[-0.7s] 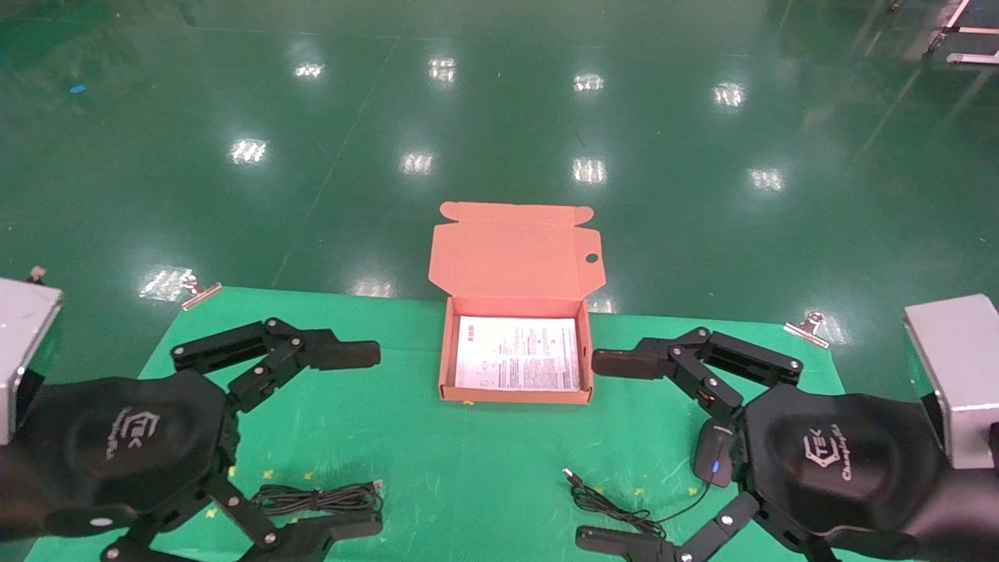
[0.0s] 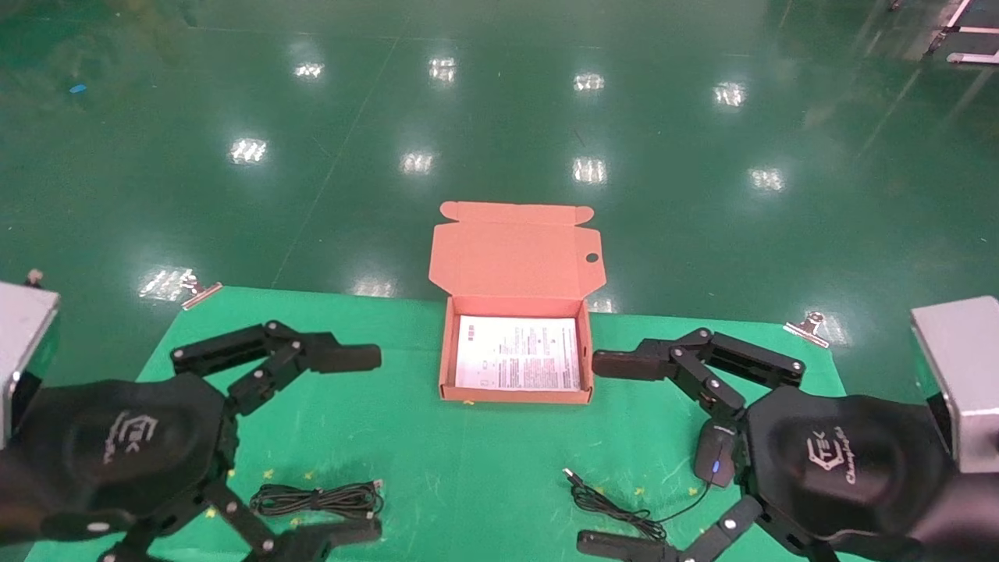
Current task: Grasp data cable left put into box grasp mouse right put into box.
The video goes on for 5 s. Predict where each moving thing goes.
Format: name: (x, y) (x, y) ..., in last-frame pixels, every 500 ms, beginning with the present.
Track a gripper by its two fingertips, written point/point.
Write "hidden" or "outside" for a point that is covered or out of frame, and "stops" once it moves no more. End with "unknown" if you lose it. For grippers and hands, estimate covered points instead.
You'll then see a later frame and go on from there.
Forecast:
black coiled data cable: (318, 501) (318, 501) (318, 501) (318, 501) (318, 501) (318, 501) (319, 499) (318, 494) (311, 483) (311, 412) (328, 247)
black wired mouse: (713, 453) (713, 453) (713, 453) (713, 453) (713, 453) (713, 453) (713, 453) (713, 453) (713, 450) (672, 390) (571, 248)
robot's left gripper: (375, 525)/(377, 392) (382, 557)/(390, 456) outside/(367, 485) (323, 544)/(334, 477) (321, 532)/(323, 471) (324, 519)/(320, 461) (326, 515)/(322, 463) (328, 506)/(326, 474) (329, 497)/(328, 482) (307, 454)/(307, 447) (337, 280)/(337, 273)
robot's right gripper: (602, 539)/(604, 406) outside/(609, 479) (690, 560)/(653, 487) (690, 552)/(659, 486) (661, 544)/(642, 479) (647, 546)/(634, 483) (645, 542)/(634, 486) (640, 531)/(633, 498) (638, 519)/(635, 506) (665, 441)/(665, 436) (627, 207)/(628, 202)

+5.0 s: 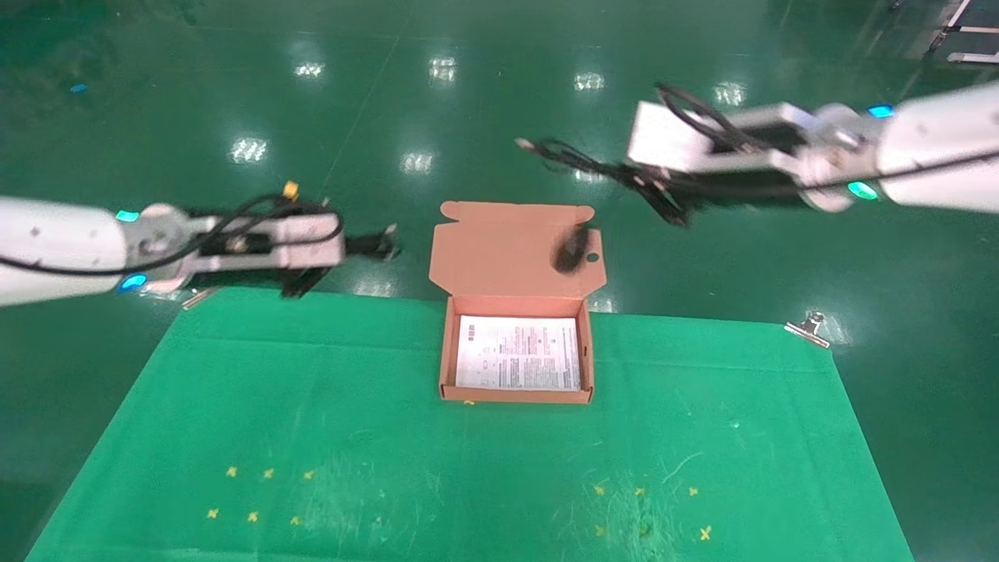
black coiled data cable: (328, 247) (324, 246) (319, 246) (315, 245) (300, 252) (284, 259) (313, 265) (408, 284) (475, 308) (504, 329) (518, 337)
black wired mouse: (571, 248) (552, 264) (533, 280) (514, 297) (500, 329) (487, 360) (486, 368) stops
robot's left gripper: (337, 280)/(337, 273) (390, 186)/(389, 178) (374, 208)/(374, 201) (327, 249)/(326, 242) (289, 269)/(288, 263) (287, 270)/(287, 264) (291, 271)/(290, 265) (373, 282)/(373, 276) (497, 315)/(497, 309) (513, 328)/(513, 320) (499, 315)/(501, 298)
robot's right gripper: (627, 207)/(628, 202) (550, 94)/(551, 88) (526, 125)/(527, 120) (504, 209)/(505, 204) (479, 271)/(479, 267) (510, 310)/(511, 306) (526, 322)/(528, 318) (569, 302)/(575, 286) (660, 288)/(679, 242) (677, 308)/(702, 252) (674, 300)/(700, 243)

